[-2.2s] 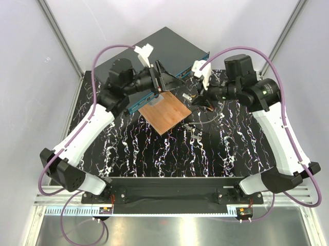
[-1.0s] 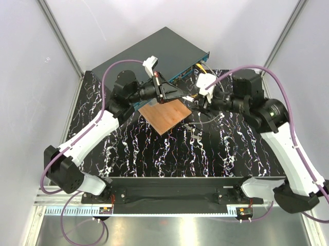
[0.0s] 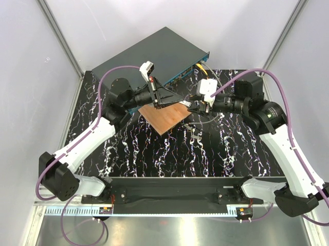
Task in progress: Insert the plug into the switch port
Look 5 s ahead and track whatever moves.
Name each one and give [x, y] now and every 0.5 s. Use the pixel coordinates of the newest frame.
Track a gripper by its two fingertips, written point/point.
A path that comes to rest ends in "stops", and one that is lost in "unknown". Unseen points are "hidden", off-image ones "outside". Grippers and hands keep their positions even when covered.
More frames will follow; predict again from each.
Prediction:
silver transceiver plug: [185, 103] [185, 103] [189, 94] [195, 82] [195, 79] [193, 76] [192, 73] stops
robot's left gripper: [183, 98]/[183, 98] [183, 98]/[183, 98] [181, 98]/[183, 94] [140, 55]/[146, 56] [141, 76]/[143, 77] stops
robot's right gripper: [188, 108]/[190, 99] [187, 105]/[188, 101] [189, 100]/[190, 98] [204, 90]/[206, 88] [198, 84]/[199, 83] [196, 81]/[198, 80] [194, 78]/[196, 77] stops

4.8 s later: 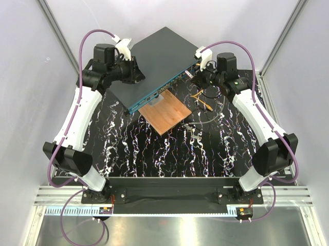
robot's right gripper: [192, 80]/[193, 79] [191, 76]/[192, 75] [188, 75]/[190, 74] [187, 75]/[189, 73] [189, 82]/[197, 74] [193, 79]/[196, 76] [190, 77]/[193, 75] [189, 75]/[191, 73] [188, 75]/[190, 73] [187, 75]/[187, 75] [187, 74]/[187, 74]

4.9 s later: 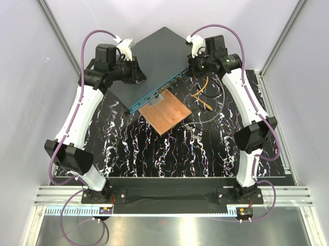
silver transceiver plug: [196, 137] [196, 137] [196, 137] hidden hidden hidden hidden [181, 146] [178, 146] [178, 146] [185, 132]
robot's left gripper: [144, 77]/[146, 78] [142, 76]/[144, 76] [138, 65]/[146, 71] [195, 134]/[193, 146] [197, 136]/[195, 145] [200, 130]/[198, 139] [199, 138]/[198, 142] [185, 147]/[185, 149] [179, 145]/[178, 149] [179, 148]/[179, 149] [195, 135]/[195, 136]
robot's right gripper: [187, 74]/[187, 74] [187, 75]/[188, 75] [202, 95]/[210, 88] [236, 107]/[246, 109] [246, 104]/[258, 108] [245, 105]/[257, 108] [246, 105]/[257, 108] [245, 105]/[256, 109] [245, 105]/[255, 108] [245, 104]/[256, 107] [246, 95]/[254, 96]

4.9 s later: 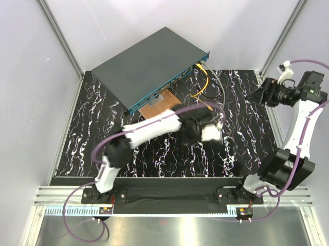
silver transceiver plug: [186, 142] [182, 68] [183, 68] [184, 69] [185, 65] [192, 71] [198, 82] [191, 92] [181, 104] stops
robot's left gripper: [191, 143]/[191, 143] [182, 65]/[182, 66] [183, 60]/[183, 61] [185, 68]/[185, 69] [183, 66]/[184, 70] [157, 57]/[165, 63] [148, 69]/[159, 76] [163, 91]/[167, 109] [176, 101]/[174, 115] [176, 100]/[175, 112] [176, 97]/[175, 111]
robot's right gripper: [246, 98]/[254, 99] [229, 85]/[232, 82] [196, 79]/[196, 70] [185, 79]/[184, 73] [185, 74]/[185, 74] [197, 71]/[197, 71] [206, 85]/[206, 85] [197, 96]/[197, 96] [187, 107]/[187, 107] stops

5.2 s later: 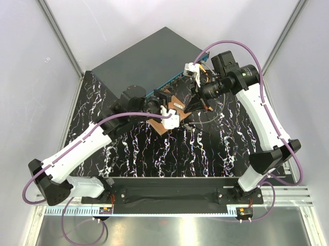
silver transceiver plug: [179, 106] [179, 107] [179, 110] [180, 109] [183, 105] [202, 86] [199, 77] [196, 76] [194, 73] stops
robot's left gripper: [173, 95]/[173, 109] [178, 101]/[177, 110] [179, 108]/[179, 109] [180, 106]/[180, 108] [180, 100]/[180, 112] [155, 62]/[167, 77] [155, 79]/[162, 80] [157, 76]/[162, 77] stops
robot's right gripper: [185, 110]/[185, 110] [184, 111]/[184, 111] [184, 113]/[184, 111] [183, 113]/[184, 111] [186, 110]/[187, 109] [207, 91]/[208, 90] [202, 80]/[203, 79] [199, 81]/[200, 79] [196, 77]/[197, 76] stops

